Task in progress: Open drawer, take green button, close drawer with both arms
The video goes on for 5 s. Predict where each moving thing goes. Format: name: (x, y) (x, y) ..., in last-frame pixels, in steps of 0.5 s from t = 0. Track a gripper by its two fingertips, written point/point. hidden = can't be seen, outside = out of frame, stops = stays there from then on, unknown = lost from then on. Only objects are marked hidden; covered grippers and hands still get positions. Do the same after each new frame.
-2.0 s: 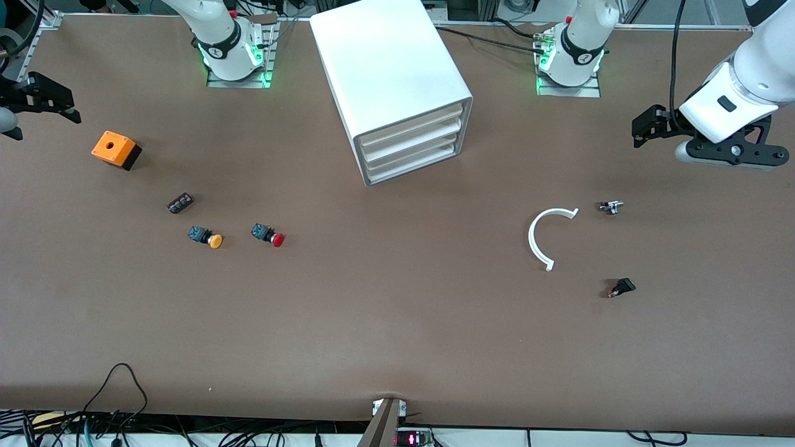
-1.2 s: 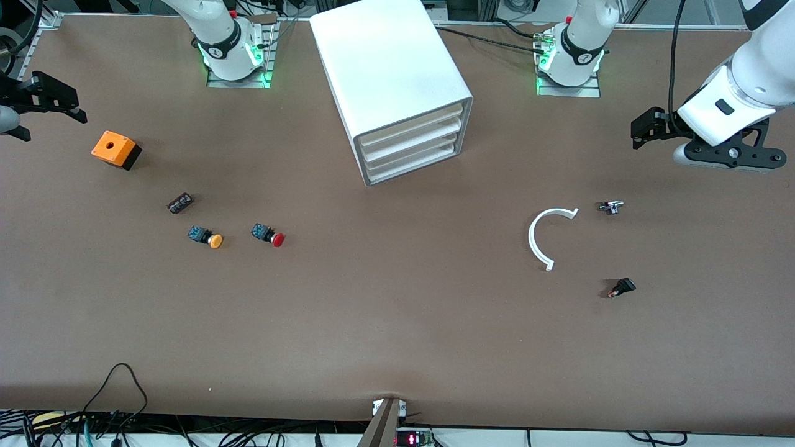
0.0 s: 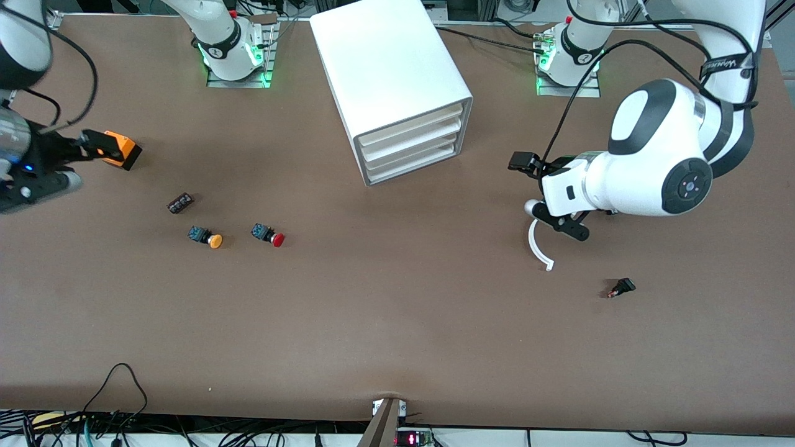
white drawer: (396, 125) (396, 125) (396, 125) (396, 125) (396, 125) (396, 125) (396, 125) (396, 125) (397, 127) (404, 140) (413, 158)
robot's left gripper: (510, 165)/(542, 183) (482, 164)/(495, 191) (424, 174)/(437, 197) (419, 167)/(427, 190) (424, 159)/(430, 181) (427, 158)/(429, 169) (422, 147)/(424, 157) (419, 145)/(419, 148) (420, 148)/(421, 151) (432, 172)/(432, 175) (440, 191)/(441, 194)
robot's right gripper: (77, 174)/(121, 158) (97, 188)/(140, 171) (138, 210)/(178, 191) (152, 222)/(191, 200) (157, 230)/(195, 208) (190, 235)/(224, 208) (225, 232)/(249, 197) (258, 225)/(276, 187) (279, 228)/(290, 189) (296, 224)/(306, 185) (343, 204)/(344, 166)

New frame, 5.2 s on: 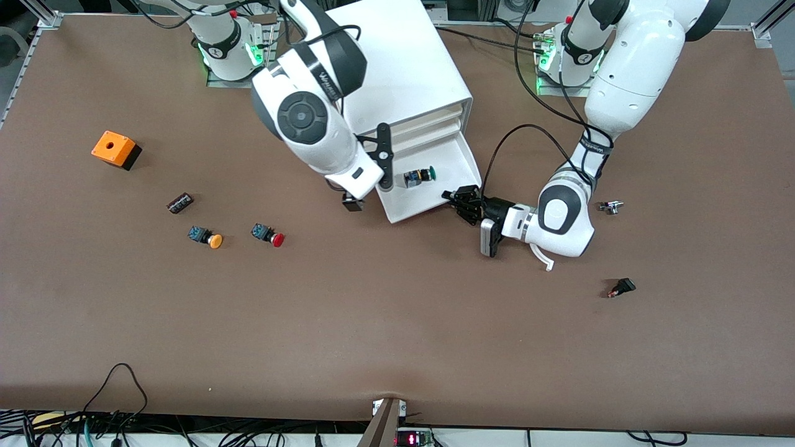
green push button: (420, 176) (426, 188) (427, 191) (427, 192) (427, 192) (427, 192) (427, 192) (427, 192) (427, 192) (425, 193) (413, 199)
white drawer: (416, 164) (422, 176) stops
robot's left gripper: (442, 195)/(442, 198) (450, 207)/(450, 210) (454, 210)/(456, 224) (462, 207)/(468, 231) (472, 205)/(483, 229) (481, 205)/(501, 227) (477, 198)/(503, 215) (489, 202)/(520, 218) (504, 214)/(538, 229) (506, 219)/(543, 221) (512, 225)/(550, 223)
robot's right gripper: (360, 201)/(359, 163) (391, 208)/(387, 174) (416, 199)/(409, 166) (424, 196)/(415, 165) (424, 213)/(416, 182) (429, 212)/(420, 182) (426, 211)/(418, 181) (424, 210)/(416, 181) (422, 207)/(416, 188) stops

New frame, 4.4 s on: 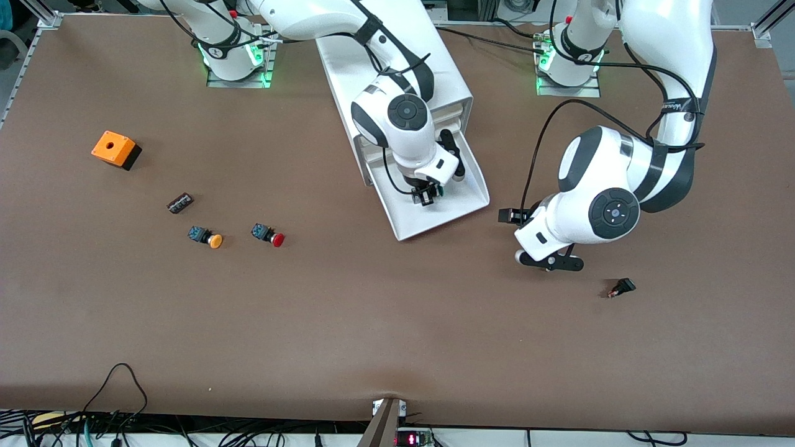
green push button: (427, 191) (416, 198) (405, 205) (370, 231) (307, 262) (266, 275) (246, 278) (239, 280) (245, 276) stops
white drawer: (424, 180) (424, 180) (424, 180) (424, 180) (424, 180) (424, 180) (422, 177) (415, 163) (408, 149) (404, 140) (399, 130)
robot's left gripper: (506, 218)/(543, 222) (510, 223)/(548, 223) (516, 224)/(554, 222) (514, 231)/(552, 230) (491, 259)/(525, 253) (456, 249)/(488, 241) (440, 229)/(471, 222) (429, 211)/(461, 204) (424, 192)/(455, 184) (420, 181)/(451, 173) (413, 171)/(443, 164)
robot's right gripper: (424, 202)/(420, 190) (425, 201)/(421, 190) (408, 207)/(405, 195) (360, 239)/(362, 227) (294, 272)/(301, 260) (254, 282)/(261, 270) (236, 281)/(243, 269) (227, 285)/(233, 274) (240, 280)/(246, 268) (235, 282)/(245, 264) (224, 293)/(242, 261)

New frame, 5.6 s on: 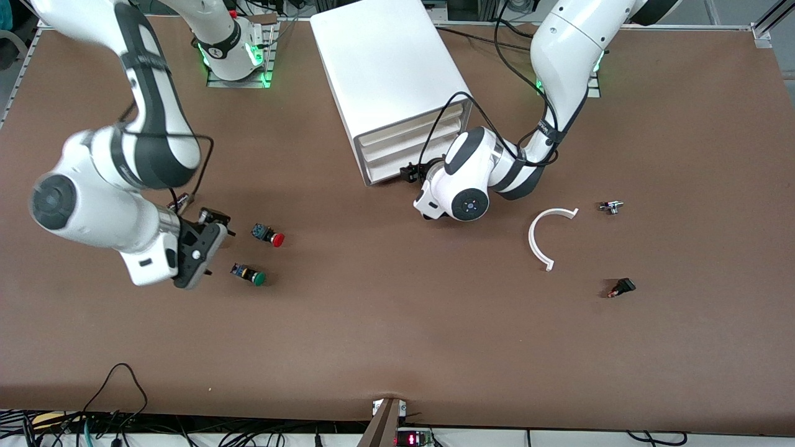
robot's left gripper: (410, 164)/(441, 157) (412, 158)/(443, 152) (416, 172)/(447, 165) (455, 205)/(491, 198) (506, 214)/(548, 209) (566, 210)/(611, 212) (611, 175)/(657, 183) (616, 164)/(662, 172) (620, 163)/(668, 170) stops
robot's right gripper: (208, 271)/(230, 235) (183, 240)/(213, 207) (116, 222)/(156, 190) (115, 182)/(163, 166) (78, 177)/(128, 166) (58, 179)/(108, 164) (50, 179)/(101, 164) (30, 176)/(82, 163) (19, 164)/(72, 152) (35, 168)/(86, 156) (42, 162)/(92, 149)

